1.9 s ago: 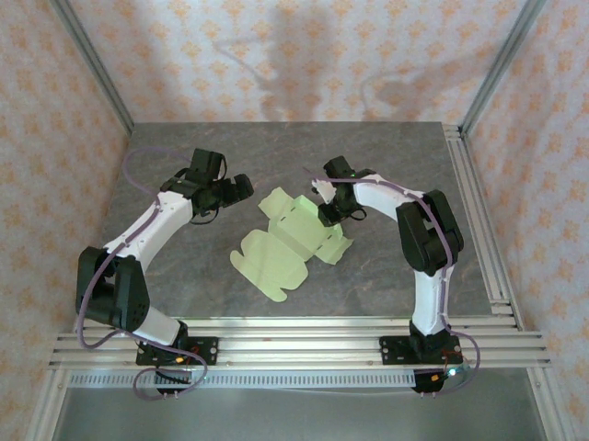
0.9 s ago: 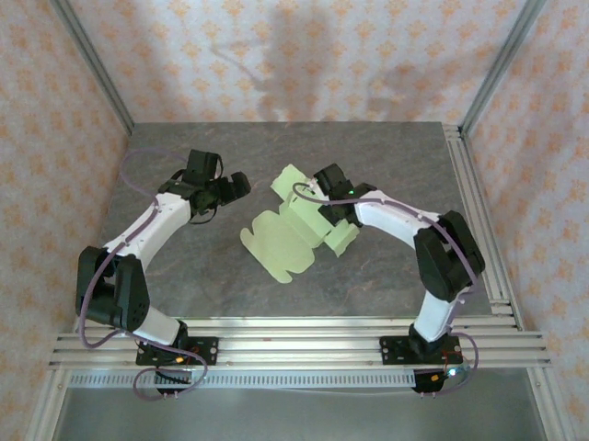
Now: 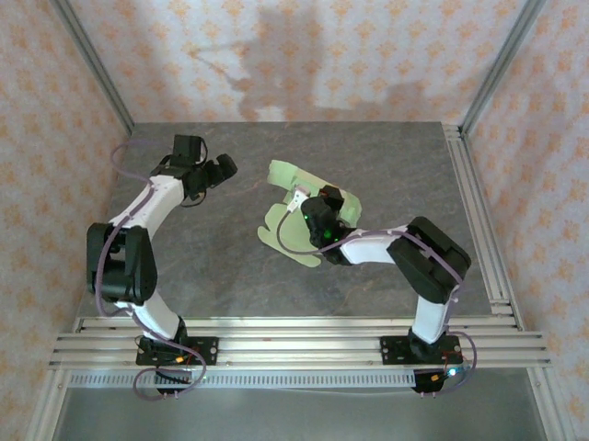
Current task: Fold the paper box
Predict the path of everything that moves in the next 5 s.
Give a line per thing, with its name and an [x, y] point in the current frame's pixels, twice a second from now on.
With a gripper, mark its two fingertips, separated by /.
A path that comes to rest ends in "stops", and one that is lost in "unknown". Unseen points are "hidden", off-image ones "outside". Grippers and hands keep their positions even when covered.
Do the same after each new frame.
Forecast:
light green paper box: [307, 212] [306, 220] [306, 227] [304, 229] [304, 230] [303, 232] [302, 236] [300, 238] [300, 237] [299, 231] [298, 225]
robot's left gripper: [205, 185]/[230, 169] [231, 178]/[248, 168] [255, 188]/[270, 182] [262, 194]/[275, 189] [269, 199]/[281, 197] [273, 201]/[284, 200] [272, 209]/[283, 210] stops
robot's right gripper: [332, 187]/[332, 186] [330, 193]/[330, 193] [330, 199]/[330, 199] [327, 198]/[327, 198] [327, 197]/[327, 197] [325, 198]/[325, 198] [324, 200]/[324, 200] [324, 201]/[324, 201] [323, 200]/[323, 200] [323, 200]/[323, 200] [316, 191]/[316, 191]

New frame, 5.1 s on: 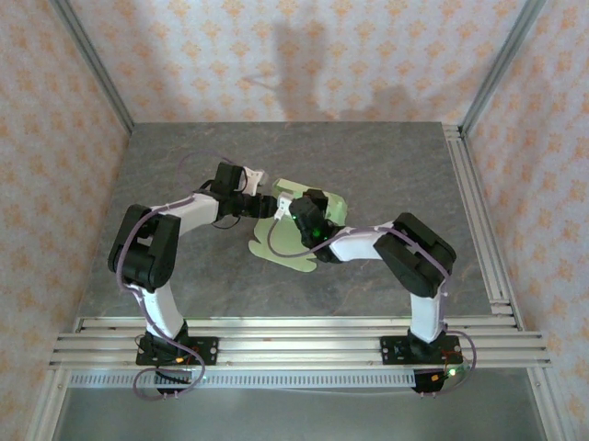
light green paper box: [298, 224] [298, 224] [297, 224] [297, 225] [296, 226] [296, 226] [297, 224] [295, 225] [296, 233] [297, 241] [299, 240]
robot's left gripper: [268, 206]/[279, 208] [265, 205]/[277, 206] [268, 201]/[279, 202] [271, 201]/[282, 201] [276, 200]/[286, 202] [277, 200]/[283, 201] [277, 200]/[282, 201] [280, 201]/[282, 202] [280, 206]/[281, 206] [284, 211]/[285, 211] [285, 212]/[286, 212]
robot's right gripper: [314, 190]/[314, 190] [314, 191]/[314, 191] [315, 192]/[315, 192] [316, 193]/[316, 193] [314, 195]/[314, 195] [314, 195]/[314, 194] [301, 205]/[311, 187] [299, 192]/[320, 176] [333, 163]/[354, 163] [312, 188]/[326, 191] [295, 195]/[306, 198]

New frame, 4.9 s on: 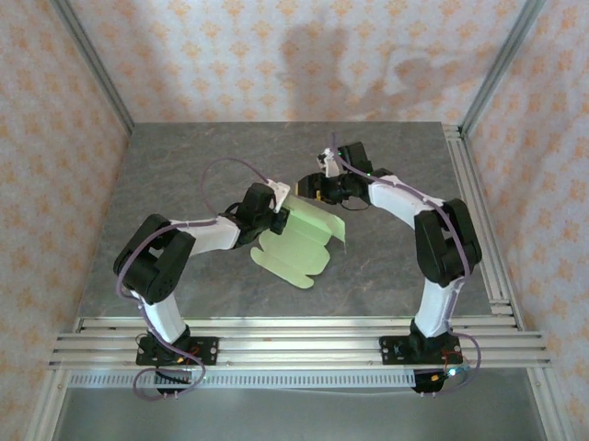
robot's right gripper: [297, 192]/[309, 196] [294, 200]/[305, 204] [294, 200]/[305, 203] [295, 201]/[306, 204] [295, 201]/[306, 204] [295, 200]/[306, 203] [296, 200]/[307, 203] [296, 198]/[307, 201] [321, 191]/[332, 197] [303, 203]/[313, 207] [299, 203]/[309, 206]

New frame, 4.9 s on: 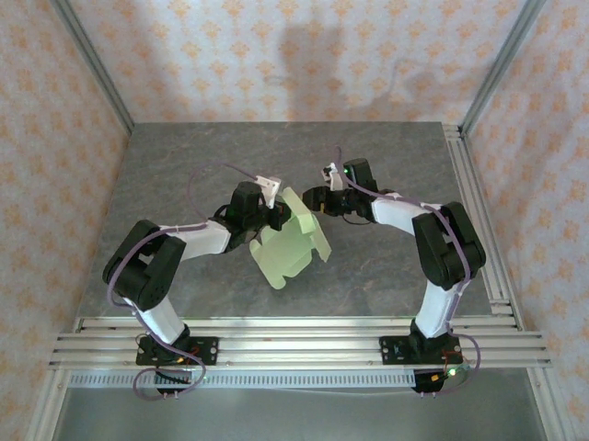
light green paper box: [289, 238] [300, 228] [296, 213] [296, 196] [299, 189] [302, 192] [300, 195] [297, 198] [294, 201] stops
robot's left gripper: [290, 206]/[291, 206] [284, 200]/[285, 200] [278, 199]/[278, 199] [271, 182]/[271, 182] [277, 182]/[277, 182] [278, 183]/[279, 183] [277, 186]/[277, 185] [274, 186]/[274, 185] [263, 189]/[263, 189] [259, 186]/[259, 186] [258, 189]/[258, 189]
robot's right gripper: [299, 203]/[309, 206] [315, 196]/[325, 200] [334, 175]/[347, 180] [353, 186]/[362, 194] [323, 176]/[328, 183] [322, 176]/[323, 177] [323, 181]/[326, 185] [329, 179]/[339, 188] [325, 157]/[342, 162] [290, 162]/[307, 165] [290, 162]/[299, 164]

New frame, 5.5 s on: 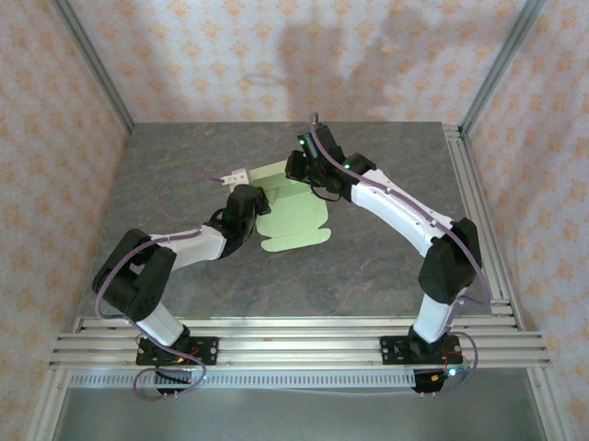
light green paper box: [289, 204] [289, 205] [289, 206] [292, 212] [295, 215] [295, 215] [295, 215] [294, 216] [297, 217] stops
robot's left gripper: [257, 189]/[258, 189] [257, 190]/[258, 189] [257, 190]/[258, 190] [264, 194]/[264, 194] [270, 195]/[270, 195] [271, 192]/[271, 192] [273, 194]/[273, 194] stops
robot's right gripper: [291, 166]/[294, 167] [292, 166]/[293, 166] [298, 166]/[315, 169] [353, 163]/[367, 166] [329, 179]/[338, 180] [319, 188]/[326, 186] [312, 190]/[321, 188] [309, 190]/[320, 187] [309, 198]/[320, 194] [310, 195]/[319, 191] [314, 191]/[322, 188]

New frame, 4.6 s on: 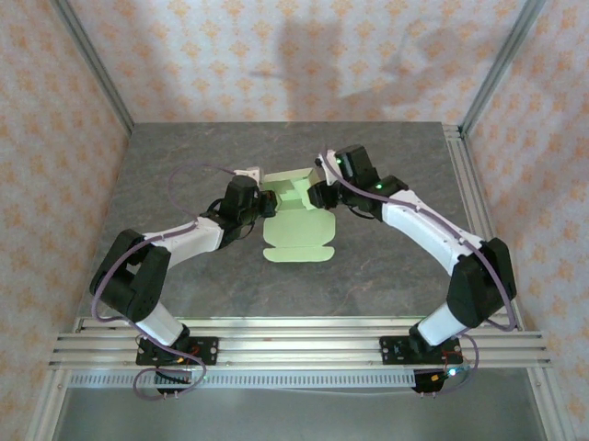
robot's right gripper: [311, 194]/[319, 191] [315, 189]/[323, 186] [316, 187]/[324, 184] [316, 183]/[323, 180] [318, 178]/[319, 178] [318, 177]/[318, 177] [303, 184]/[323, 177] [305, 186]/[330, 175] [308, 207]/[325, 196] [310, 206]/[321, 199] [311, 200]/[336, 186]

